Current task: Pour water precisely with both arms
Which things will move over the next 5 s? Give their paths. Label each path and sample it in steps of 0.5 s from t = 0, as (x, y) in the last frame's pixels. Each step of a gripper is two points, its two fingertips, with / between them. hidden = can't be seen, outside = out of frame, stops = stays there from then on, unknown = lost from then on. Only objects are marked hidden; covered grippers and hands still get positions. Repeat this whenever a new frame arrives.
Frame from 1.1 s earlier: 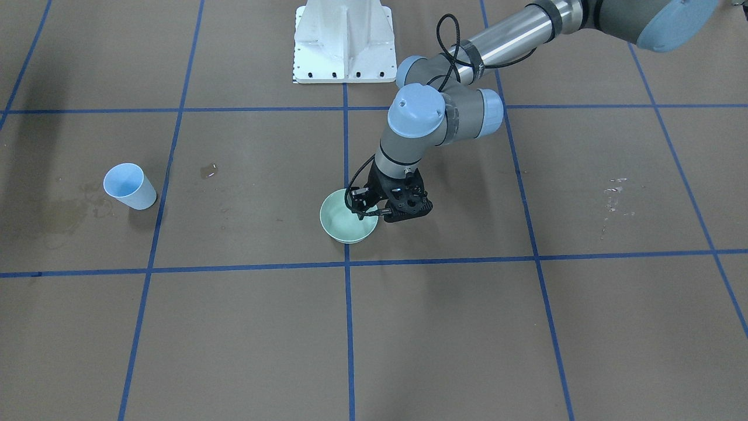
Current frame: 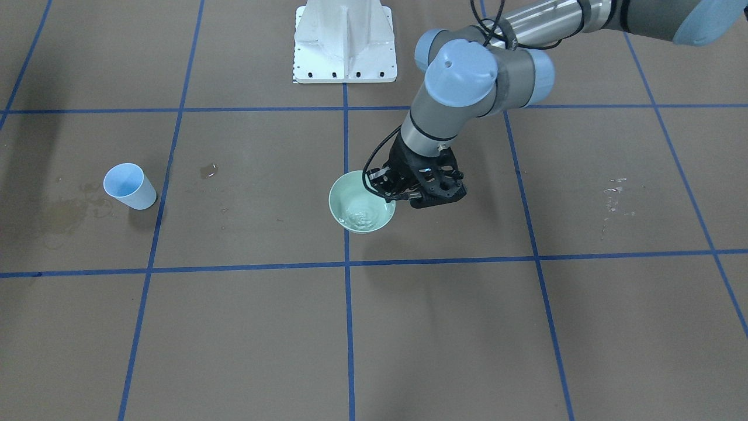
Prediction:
pale green bowl: (361, 202) (457, 184) (533, 171) (566, 171) (598, 172) (607, 173) stops
robot's left gripper: (390, 198)/(389, 198) (488, 175)/(487, 175) (564, 170)/(563, 170) (605, 163)/(604, 163) (624, 172)/(623, 172) (628, 174)/(627, 174) (641, 176)/(621, 175) (681, 180)/(641, 178) outside/(719, 180) outside outside

